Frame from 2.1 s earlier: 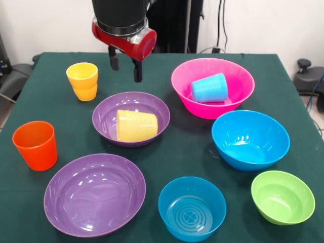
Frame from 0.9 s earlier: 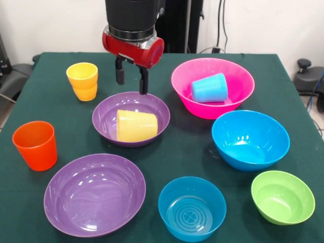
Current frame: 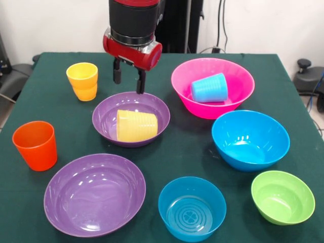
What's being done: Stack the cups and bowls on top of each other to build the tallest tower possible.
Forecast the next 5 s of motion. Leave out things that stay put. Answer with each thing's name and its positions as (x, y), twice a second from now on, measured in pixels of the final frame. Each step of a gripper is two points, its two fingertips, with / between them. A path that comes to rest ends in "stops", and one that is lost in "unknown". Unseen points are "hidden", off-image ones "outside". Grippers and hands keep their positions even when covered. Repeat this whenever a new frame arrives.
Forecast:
smaller purple plate: (131, 119) (131, 119) (131, 119) (131, 119) (131, 119) (131, 119) (131, 119) (131, 119) (131, 119) (130, 115) (130, 113)
pale yellow ribbed cup: (136, 126) (136, 126) (136, 126) (136, 126) (136, 126) (136, 126) (136, 126) (136, 126) (136, 126) (134, 120) (132, 119)
gripper: (138, 93)/(121, 85) (139, 95)/(123, 87) (135, 89)/(120, 81) (136, 76)/(124, 66) (138, 74)/(128, 65) (133, 84)/(126, 74) (130, 86)/(125, 76) (126, 95)/(121, 87) (126, 105)/(120, 97) (130, 103)/(125, 95) (137, 86)/(132, 77)

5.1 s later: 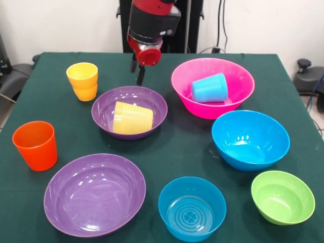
gripper: (138, 84)/(133, 75) (132, 75)/(128, 64) (124, 79)/(120, 69) (125, 83)/(120, 74) (131, 85)/(126, 75) (131, 86)/(126, 77) (130, 89)/(126, 80) (132, 92)/(127, 84) (130, 96)/(125, 88) (128, 97)/(123, 89) (127, 95)/(125, 93)

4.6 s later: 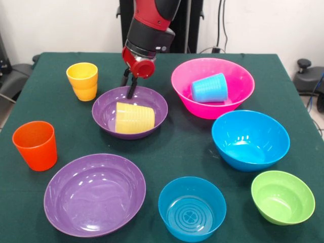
smaller purple plate: (130, 112) (129, 110) (129, 112) (129, 114) (132, 115) (140, 115) (144, 113) (144, 114) (143, 107) (137, 104) (129, 106)
pale yellow ribbed cup: (134, 118) (134, 114) (134, 118) (134, 120) (138, 124) (146, 126) (151, 125) (152, 126) (151, 120) (146, 118) (139, 120)
gripper: (128, 97)/(123, 89) (125, 94)/(125, 94) (126, 95)/(126, 95) (127, 96)/(127, 96) (129, 96)/(129, 96) (126, 93)/(126, 93) (131, 89)/(131, 89) (127, 92)/(127, 92) (129, 81)/(129, 81) (121, 75)/(121, 75) (113, 76)/(113, 76)

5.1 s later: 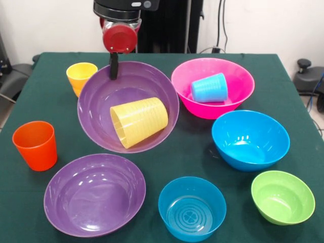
smaller purple plate: (128, 107) (119, 118) (106, 127) (102, 134) (100, 143) (99, 152) (100, 164) (101, 173) stops
pale yellow ribbed cup: (138, 121) (129, 132) (115, 141) (109, 149) (108, 157) (108, 166) (109, 178) (111, 187) stops
larger purple plate: (95, 195) (95, 195) (95, 195) (95, 192) (97, 186) (99, 185) (100, 192) stops
gripper: (111, 77)/(111, 77) (103, 85)/(103, 85) (91, 94)/(91, 94) (91, 102)/(91, 102) (88, 113)/(88, 113) (88, 119)/(88, 119) (86, 127)/(86, 127) (87, 139)/(87, 139) (89, 143)/(87, 134) (92, 144)/(90, 129) (88, 149)/(86, 133)

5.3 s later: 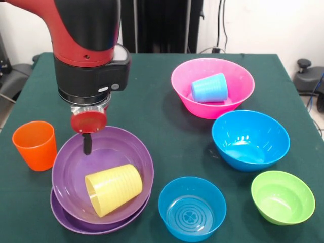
gripper: (86, 151)/(83, 135) (96, 143)/(93, 126) (106, 126)/(102, 109) (100, 120)/(96, 102) (95, 111)/(90, 92) (116, 110)/(109, 90) (119, 125)/(112, 105) (121, 134)/(114, 114) (129, 137)/(121, 116) (142, 138)/(134, 118) (153, 137)/(143, 117)

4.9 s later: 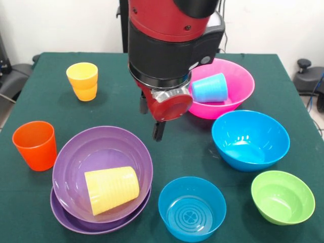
translucent teal bowl: (192, 209) (192, 209) (192, 209) (192, 209) (192, 209) (192, 209) (192, 209) (192, 209) (192, 209) (192, 209) (187, 204)
gripper: (152, 137)/(143, 117) (159, 135)/(149, 115) (165, 138)/(156, 118) (162, 148)/(156, 128) (159, 164)/(154, 145) (162, 174)/(157, 156) (168, 182)/(164, 164) (174, 184)/(171, 166) (177, 184)/(175, 166) (176, 185)/(174, 167) (174, 189)/(172, 172)

